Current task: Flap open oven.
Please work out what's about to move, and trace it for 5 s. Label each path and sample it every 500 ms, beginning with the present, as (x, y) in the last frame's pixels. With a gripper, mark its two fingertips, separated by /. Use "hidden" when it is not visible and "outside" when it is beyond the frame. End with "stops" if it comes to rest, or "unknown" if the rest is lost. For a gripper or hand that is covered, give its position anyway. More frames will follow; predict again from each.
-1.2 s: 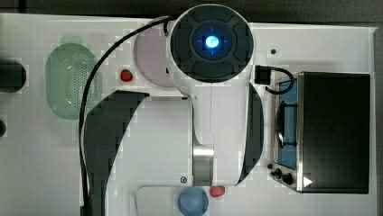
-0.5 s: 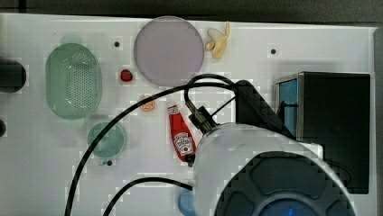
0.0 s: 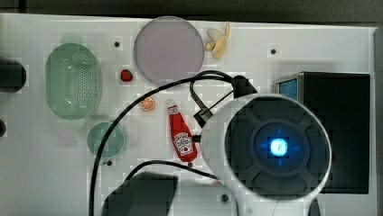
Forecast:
blue oven door with black handle: (287, 124) (287, 124) (287, 124) (287, 124) (287, 124) (287, 124) (285, 124) (274, 124) (261, 123) (254, 122) (254, 122)
robot gripper: (245, 141)/(254, 133) (264, 136)/(270, 129) (283, 130)/(285, 126) (287, 129)/(288, 124) (284, 128)/(285, 123) (282, 127)/(282, 121) (278, 126)/(278, 120) (266, 125)/(266, 119) (246, 124)/(247, 119) (234, 124)/(234, 118) (226, 117)/(227, 111)

